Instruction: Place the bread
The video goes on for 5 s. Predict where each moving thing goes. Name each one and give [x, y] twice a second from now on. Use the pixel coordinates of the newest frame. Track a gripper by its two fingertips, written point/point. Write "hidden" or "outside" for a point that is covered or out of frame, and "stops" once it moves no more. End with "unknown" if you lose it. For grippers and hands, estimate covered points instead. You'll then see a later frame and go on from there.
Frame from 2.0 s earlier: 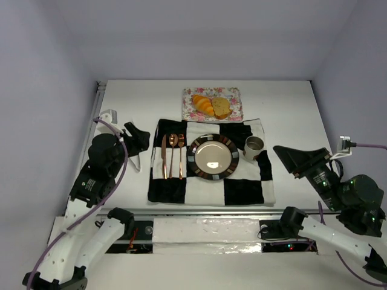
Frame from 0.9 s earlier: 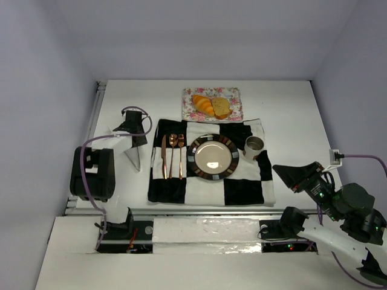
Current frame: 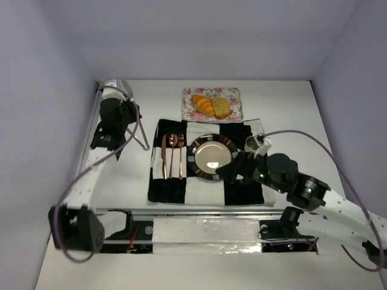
metal tongs: [131, 115] [161, 130] [168, 136] [168, 135] [174, 139] [175, 143] [177, 142] [182, 139] [198, 131] [208, 119] [210, 115]
robot's left gripper: [137, 106]/[138, 106] [165, 123]/[165, 123] [172, 131]/[172, 132] [172, 131]/[172, 131] [176, 133]/[176, 134] [178, 137]/[177, 137] [180, 139]/[179, 141] [181, 137]/[181, 142] [174, 136]/[181, 141] [153, 145]/[168, 148] [150, 148]/[166, 151]
robot's right gripper: [216, 169]/[229, 167] [183, 158]/[192, 156] [169, 165]/[175, 162] [185, 163]/[189, 158] [166, 172]/[174, 167] [161, 167]/[167, 163] [165, 164]/[169, 161] [173, 157]/[177, 156] [189, 146]/[194, 146] [204, 137]/[212, 136] [210, 130]/[219, 128]

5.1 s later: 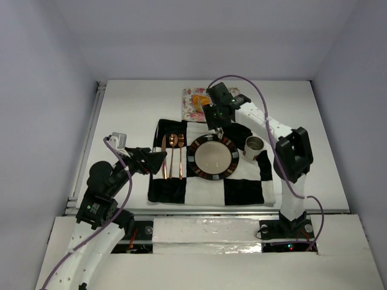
metal tongs: [210, 115] [210, 115] [214, 128] [217, 159] [217, 167] [224, 134] [233, 111] [231, 116] [235, 122] [236, 144] [237, 167]
croissant: [203, 105] [202, 105] [201, 115] [200, 139] [202, 155] stops
bread slice: [221, 108] [221, 108] [221, 108] [221, 108] [221, 108] [221, 108] [221, 108] [219, 108] [214, 109] [213, 123] [214, 146]
robot's right gripper: [210, 129]/[219, 126] [211, 130]/[218, 128] [217, 128]/[221, 127] [217, 181]/[221, 180] [211, 187]/[221, 185] [220, 140]/[228, 141] [229, 125]/[235, 125] [227, 129]/[230, 129] [231, 130]/[233, 130] [229, 163]/[231, 163] [232, 183]/[233, 184]

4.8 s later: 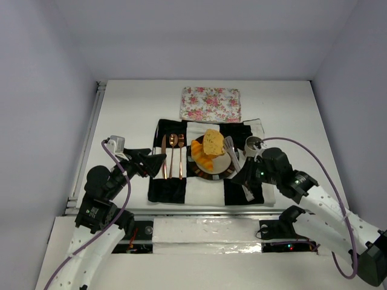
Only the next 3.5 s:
metal tongs: [237, 165] [236, 170] [244, 155] [272, 109] [282, 115] [282, 117] stops
bread slice: [213, 143] [214, 151] stops
robot's right gripper: [230, 180]/[232, 181] [230, 187]/[232, 187] [230, 174]/[235, 175] [260, 120]/[264, 122] [276, 126]/[282, 128] [274, 129]/[286, 132] [281, 96]/[296, 104] [231, 140]/[231, 140]

